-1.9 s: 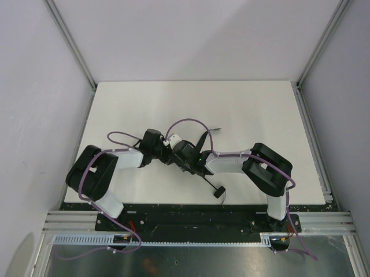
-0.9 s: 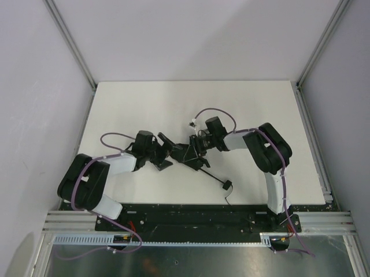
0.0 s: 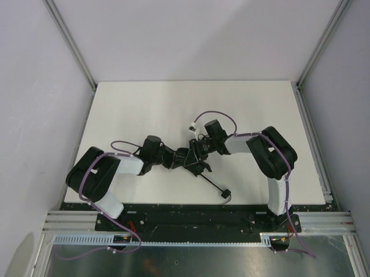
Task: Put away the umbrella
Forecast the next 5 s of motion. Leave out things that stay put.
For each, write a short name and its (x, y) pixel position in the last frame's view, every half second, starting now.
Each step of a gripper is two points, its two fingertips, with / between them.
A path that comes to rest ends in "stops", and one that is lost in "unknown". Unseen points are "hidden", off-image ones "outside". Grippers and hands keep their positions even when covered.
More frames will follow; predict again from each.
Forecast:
robot's left gripper: (186, 161)/(187, 158) (185, 163)/(187, 158) (185, 163)/(187, 158) (173, 164)/(183, 149) (179, 165)/(188, 150) (183, 161)/(187, 156) (182, 163)/(186, 157) (182, 164)/(186, 158) (179, 163)/(186, 155) (179, 165)/(190, 153) (186, 161)/(189, 158)
robot's right gripper: (184, 165)/(187, 164) (183, 169)/(192, 160) (189, 165)/(192, 161) (186, 161)/(190, 158) (186, 167)/(189, 167) (188, 166)/(190, 167) (186, 165)/(196, 157) (186, 172)/(195, 161) (187, 166)/(191, 163) (187, 166)/(189, 165) (188, 166)/(190, 167)

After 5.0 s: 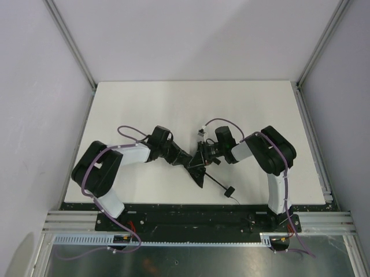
robot's left gripper: (186, 161)/(189, 158) (186, 163)/(190, 159) (186, 166)/(190, 161) (183, 166)/(188, 159) (183, 167)/(190, 158) (185, 164)/(188, 161) (185, 166)/(189, 162) (185, 167)/(188, 162) (183, 169)/(192, 156) (187, 166)/(192, 159) (188, 166)/(192, 159)
robot's right gripper: (188, 166)/(190, 167) (187, 162)/(197, 158) (189, 175)/(200, 163) (188, 170)/(193, 165) (188, 169)/(192, 167) (188, 169)/(191, 169) (187, 176)/(200, 166) (192, 174)/(196, 170) (193, 169)/(196, 166) (192, 172)/(195, 169) (190, 174)/(201, 166)

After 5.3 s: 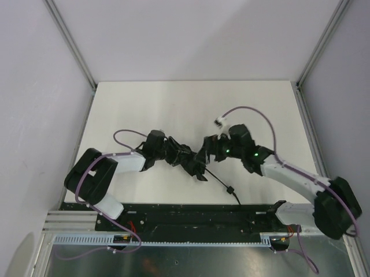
black folding umbrella: (197, 163) (202, 139) (203, 114) (203, 108) (204, 106) (205, 106) (206, 120) (207, 133) (208, 146) (203, 151) (197, 158)
robot's left gripper: (187, 158)/(191, 152) (193, 132)/(195, 127) (195, 100)/(194, 97) (195, 96)/(192, 93) (195, 95)/(192, 91) (196, 93)/(193, 90) (199, 95)/(197, 92) (203, 123)/(201, 118) (197, 135)/(199, 131) (192, 141)/(195, 136) (190, 146)/(194, 140)
robot's right gripper: (195, 157)/(208, 152) (226, 125)/(235, 136) (213, 128)/(212, 142) (203, 125)/(200, 140) (198, 129)/(196, 143) (195, 131)/(193, 141) (193, 131)/(193, 131) (208, 113)/(208, 113) (209, 117)/(209, 117) (196, 132)/(196, 132) (191, 145)/(191, 145)

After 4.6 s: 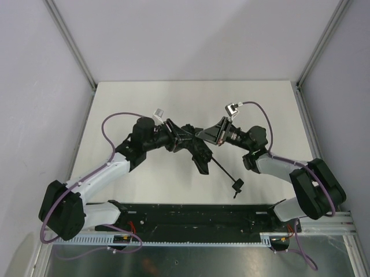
black folding umbrella: (202, 152) (197, 159) (191, 164) (185, 168) (181, 166) (183, 156) (183, 144) (186, 147) (188, 150) (174, 137) (158, 117)
robot's left gripper: (191, 141)/(194, 136) (189, 148)/(193, 142) (184, 156)/(189, 150) (177, 162)/(183, 157) (172, 162)/(177, 157) (174, 143)/(178, 138) (173, 125)/(178, 121) (178, 102)/(185, 106) (187, 143)/(193, 146) (166, 126)/(171, 125) (152, 110)/(155, 106)
robot's right gripper: (195, 134)/(195, 134) (189, 147)/(189, 147) (182, 159)/(182, 159) (177, 165)/(177, 165) (172, 165)/(172, 164) (170, 190)/(171, 189) (182, 156)/(185, 151) (209, 139)/(214, 136) (211, 147)/(216, 143) (211, 149)/(217, 146) (211, 151)/(216, 147)

